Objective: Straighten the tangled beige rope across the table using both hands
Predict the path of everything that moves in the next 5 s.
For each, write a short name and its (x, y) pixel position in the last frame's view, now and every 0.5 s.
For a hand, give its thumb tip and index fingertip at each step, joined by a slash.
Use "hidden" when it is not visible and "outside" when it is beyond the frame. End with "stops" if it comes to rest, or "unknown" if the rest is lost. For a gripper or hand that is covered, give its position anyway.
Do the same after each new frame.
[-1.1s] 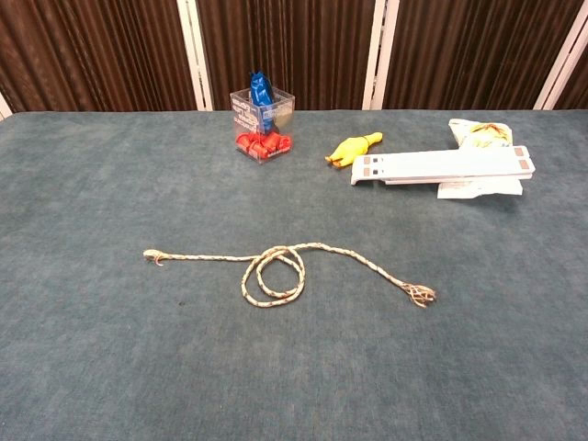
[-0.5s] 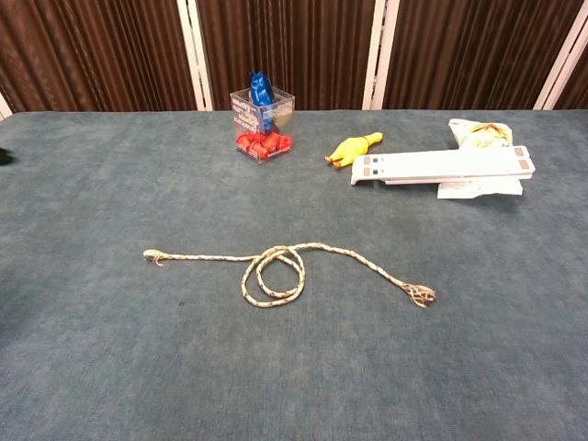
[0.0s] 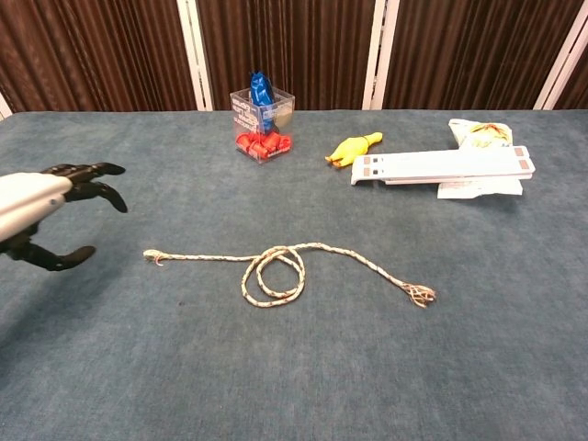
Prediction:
beige rope: (285, 266) (285, 266) (285, 266) (284, 266) (281, 266) (275, 266) (271, 265) (269, 265) (268, 265) (267, 265) (272, 263)
left robot hand: (94, 249)/(125, 210) (142, 255)/(161, 232) (158, 261)/(169, 249) (157, 262)/(161, 256) (147, 253)/(147, 248) (127, 247)/(125, 241) (110, 244)/(108, 239) (104, 242)/(102, 236) (102, 240)/(100, 235) (98, 239)/(96, 234) (79, 231)/(77, 226)
right robot hand: outside outside outside outside outside (537, 292)/(504, 234) (474, 304)/(450, 259) (426, 306)/(414, 279) (418, 298)/(413, 285) (416, 295)/(413, 288) (471, 248)/(468, 240)

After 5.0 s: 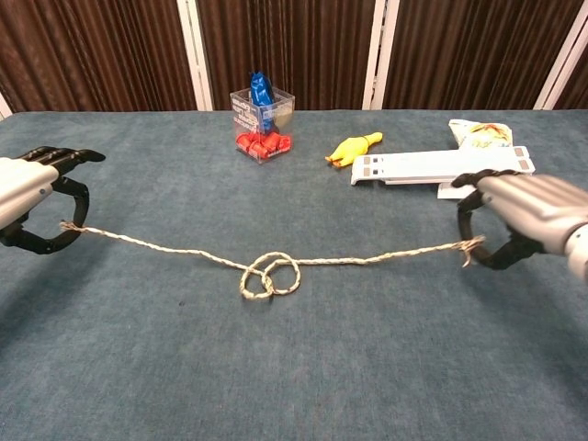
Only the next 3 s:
beige rope: (272, 263) (299, 242) (305, 235) (318, 226) (321, 250) (326, 265) (326, 265)
left robot hand: (79, 231)/(77, 226) (33, 222)/(30, 217) (10, 223)/(7, 219) (6, 234)/(4, 230) (13, 244)/(19, 234) (12, 250)/(40, 217) outside
right robot hand: (471, 248)/(468, 240) (561, 216)/(558, 208) outside outside outside outside outside

